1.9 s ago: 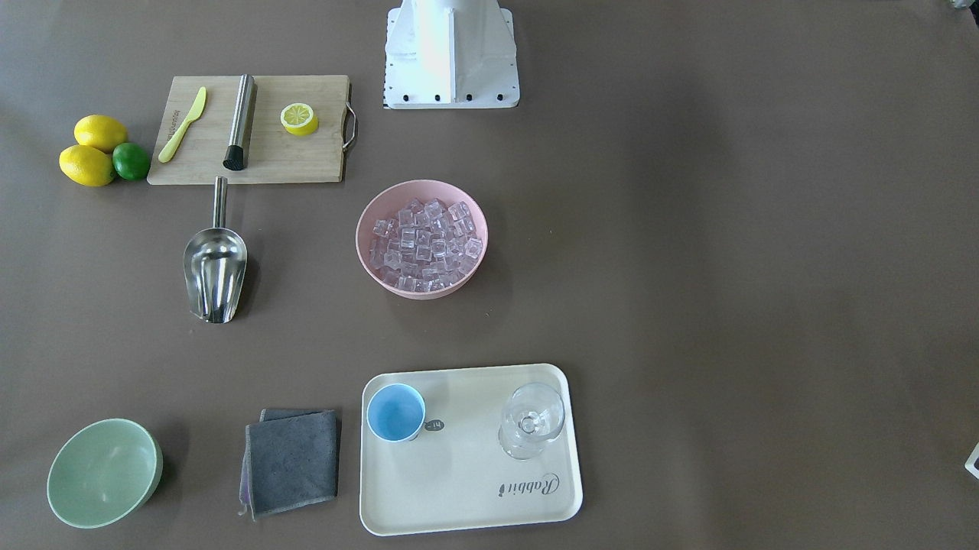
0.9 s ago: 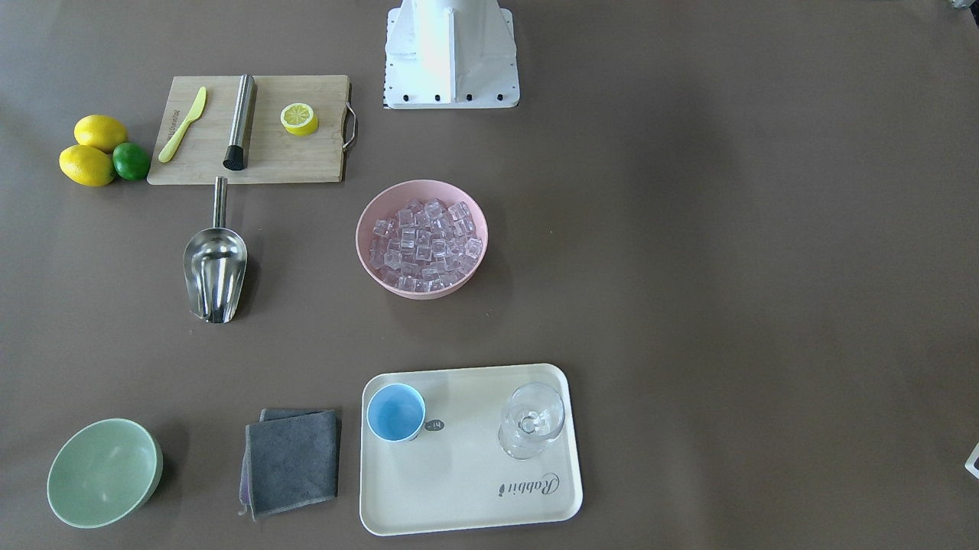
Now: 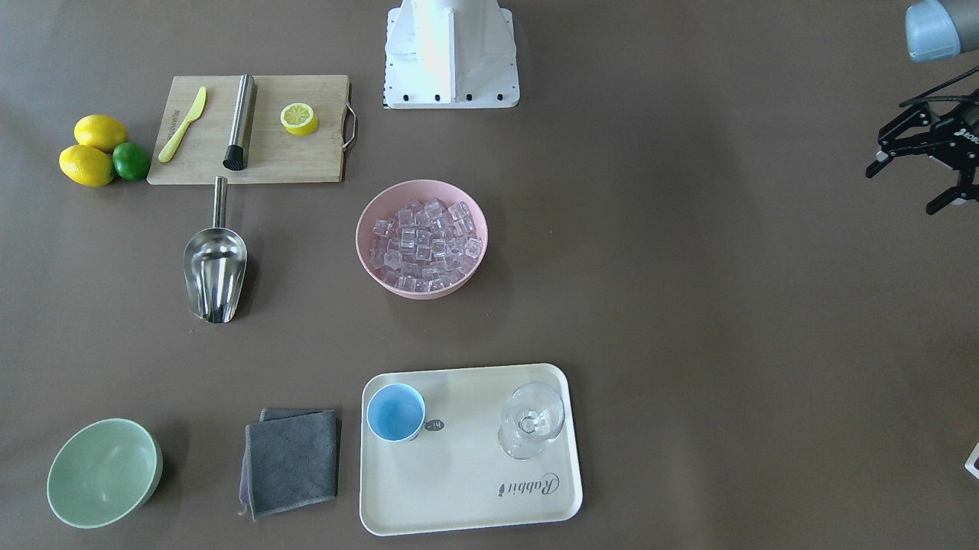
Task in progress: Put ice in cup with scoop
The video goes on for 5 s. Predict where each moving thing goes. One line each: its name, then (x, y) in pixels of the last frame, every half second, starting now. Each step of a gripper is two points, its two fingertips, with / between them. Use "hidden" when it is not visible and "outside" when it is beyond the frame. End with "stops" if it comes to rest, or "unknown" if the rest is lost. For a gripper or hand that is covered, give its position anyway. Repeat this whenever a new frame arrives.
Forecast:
robot's left gripper: (897, 207)/(842, 173) (774, 220)/(738, 174) (670, 229)/(655, 181) (612, 237)/(605, 191) (599, 239)/(595, 195) (574, 236)/(571, 193) (547, 225)/(547, 184) (534, 235)/(526, 193) (512, 236)/(505, 194) (508, 244)/(498, 203) (507, 246)/(497, 205)
robot's right gripper: outside outside outside (51, 219)/outside (149, 218)/(90, 220) (219, 210)/(164, 213) (246, 208)/(194, 212) (255, 210)/(204, 214) (258, 213)/(208, 217) (258, 213)/(210, 217) (243, 217)/(232, 217)

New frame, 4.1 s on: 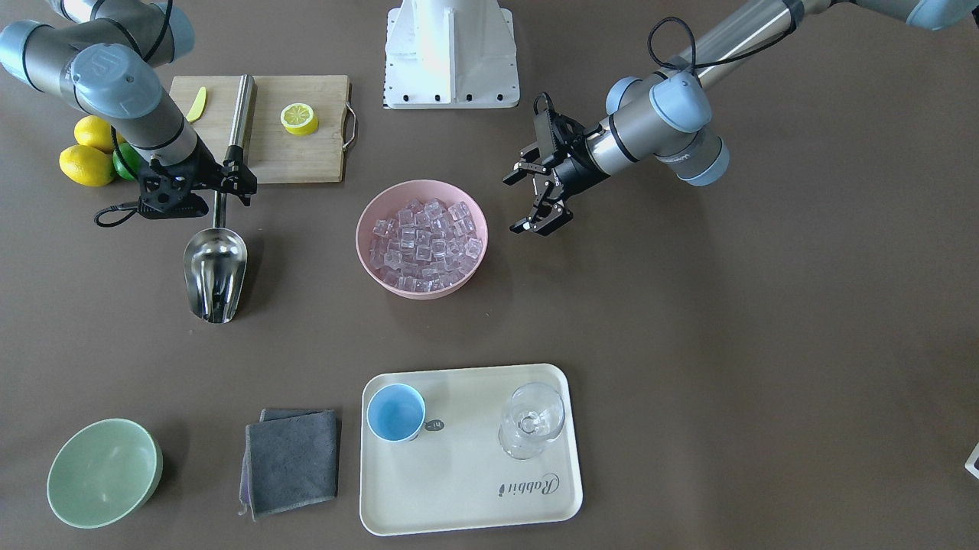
metal scoop: (216, 263) (214, 263) (213, 263) (211, 263) (192, 263) (173, 263) (160, 264) (152, 267) (194, 235) (238, 200) (282, 166)
robot's left gripper: (511, 236)/(505, 194) (508, 245)/(498, 204) (507, 246)/(497, 205) (512, 252)/(501, 211) (515, 253)/(504, 213) (510, 259)/(499, 218) (513, 265)/(502, 225) (511, 268)/(501, 228) (511, 270)/(500, 230) (509, 272)/(498, 231) (504, 271)/(491, 229)
robot's right gripper: (258, 213)/(208, 217) (256, 214)/(213, 217) (244, 217)/(232, 217) (245, 216)/(233, 217) (240, 202)/(229, 203) (184, 216)/(171, 219) (142, 225)/(128, 232) (131, 226)/(119, 235) (152, 192)/(141, 203) (185, 146)/(176, 157) (223, 101)/(214, 112)

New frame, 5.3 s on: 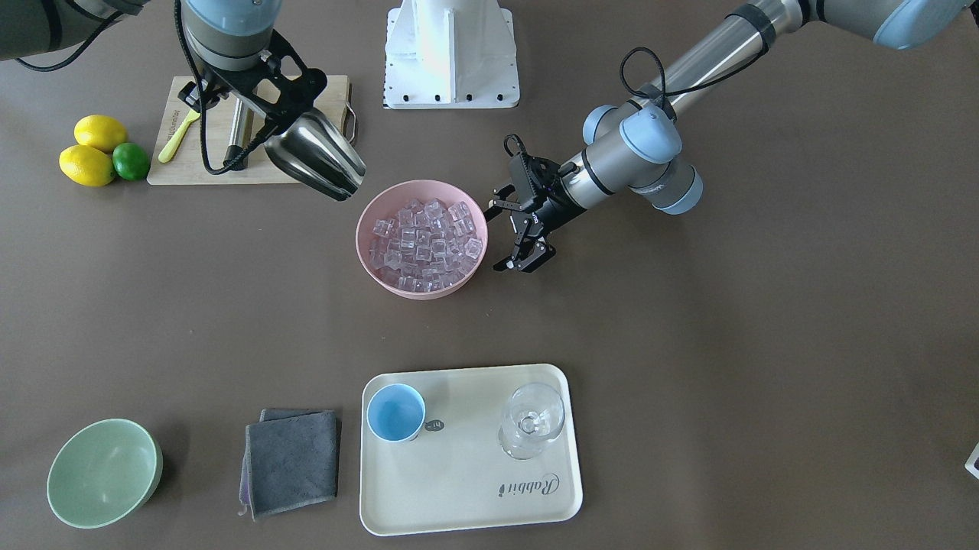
metal scoop: (306, 147) (328, 161) (348, 174) (352, 173) (363, 182) (374, 191) (384, 200) (388, 207) (392, 213) stops
robot's right gripper: (246, 97)/(236, 107) (275, 101)/(264, 110) (299, 106)/(288, 114) (313, 103)/(302, 112) (315, 109)/(305, 117) (320, 118)/(311, 126) (331, 142)/(321, 150) (339, 159)/(330, 168) (337, 173)/(329, 183) stops

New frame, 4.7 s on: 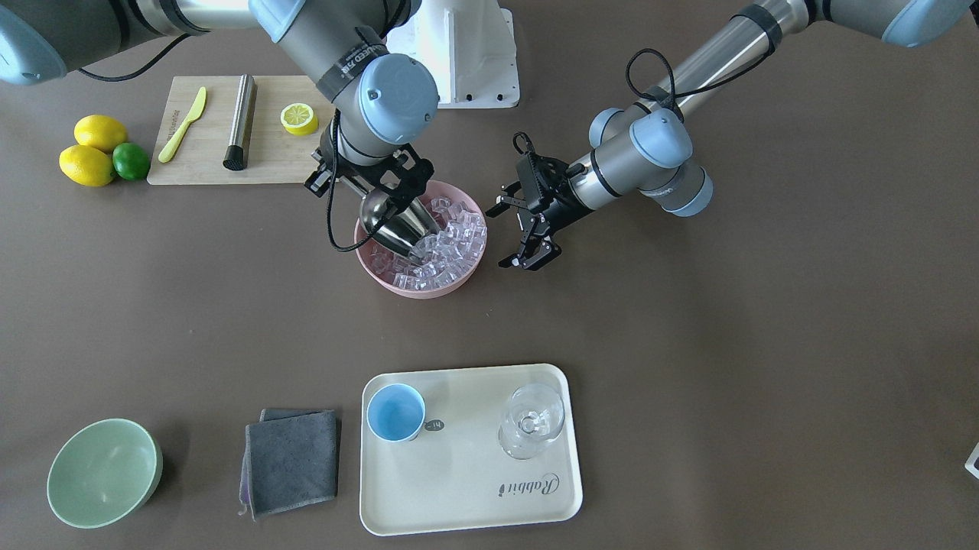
metal scoop: (393, 214) (397, 217) (400, 220) (405, 220) (409, 219) (412, 212) (415, 206) (418, 194) (422, 182) (418, 179) (413, 178)
pink bowl of ice: (422, 238) (424, 236) (426, 234) (425, 231) (424, 227) (428, 225) (431, 223) stops
clear ice cubes: (439, 246) (445, 242) (450, 238) (449, 232) (446, 226) (446, 221) (445, 215) (444, 202) (442, 189) (437, 187) (431, 187)
robot's right gripper: (335, 175)/(329, 185) (336, 186)/(330, 196) (340, 201)/(335, 211) (343, 214)/(339, 224) (348, 219)/(345, 229) (356, 207)/(354, 217) (361, 196)/(359, 207) (362, 190)/(361, 201) (360, 184)/(358, 195) (354, 185)/(352, 197) (342, 174)/(339, 185)

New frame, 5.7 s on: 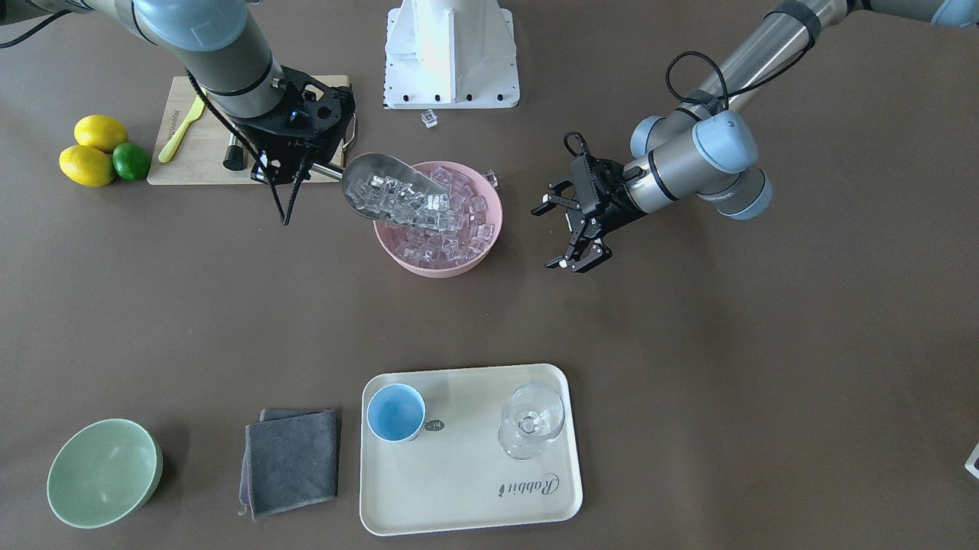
metal scoop: (385, 189) (350, 209) (314, 228) (293, 247) (306, 267) (319, 287) (332, 302) (345, 315) (358, 327) (363, 325) (366, 325)
clear ice cubes: (404, 200) (366, 223) (328, 246) (305, 269) (317, 289) (329, 309) (340, 325) (352, 337) (364, 349) (373, 361) (381, 378)
robot's left gripper: (547, 269)/(534, 223) (553, 260)/(541, 214) (576, 233)/(562, 187) (611, 198)/(595, 151) (670, 205)/(647, 158) (761, 216)/(724, 174) (884, 208)/(833, 183) (976, 170)/(922, 164) outside/(965, 152) stops
robot's right gripper: (312, 177)/(306, 189) (284, 188)/(274, 198) (276, 185)/(263, 191) (278, 201)/(264, 207) (292, 208)/(278, 213) (321, 224)/(306, 229) (345, 248)/(331, 252) (361, 249)/(347, 253) (364, 243)/(350, 246) (370, 234)/(356, 237) (379, 237)/(364, 240)

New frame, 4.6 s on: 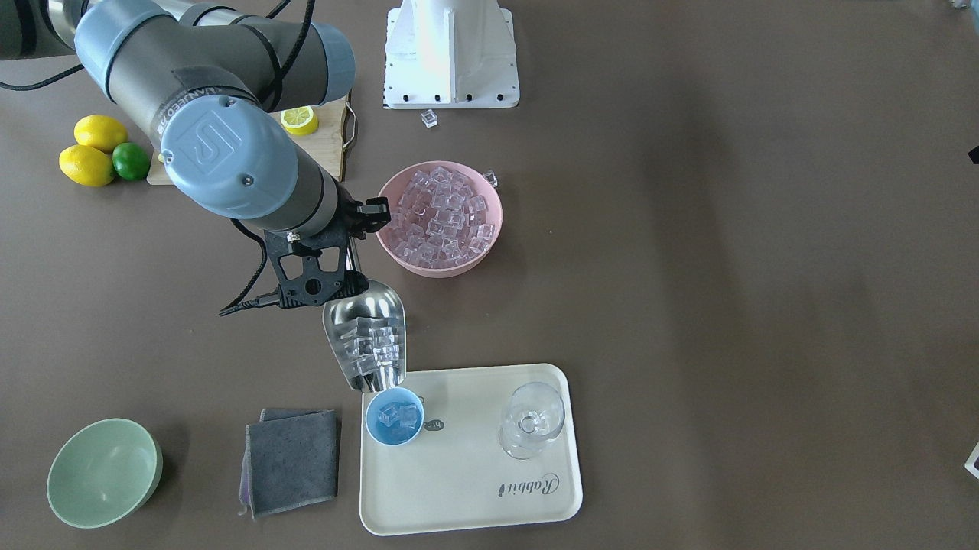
metal scoop: (364, 324) (367, 325) (369, 326) (371, 326) (324, 290) (278, 255) (240, 230) (219, 228) (223, 250) (227, 262) (230, 267)
clear ice cubes: (375, 364) (382, 382) (389, 401) (396, 419) stops
robot's right gripper: (372, 233)/(357, 236) (379, 238)/(365, 240) (379, 239)/(364, 241) (368, 223)/(354, 226) (304, 182)/(290, 185) (252, 161)/(238, 164) (242, 173)/(229, 174) (247, 188)/(235, 189) (254, 213)/(242, 215) (256, 223)/(245, 225) (261, 229)/(250, 230)

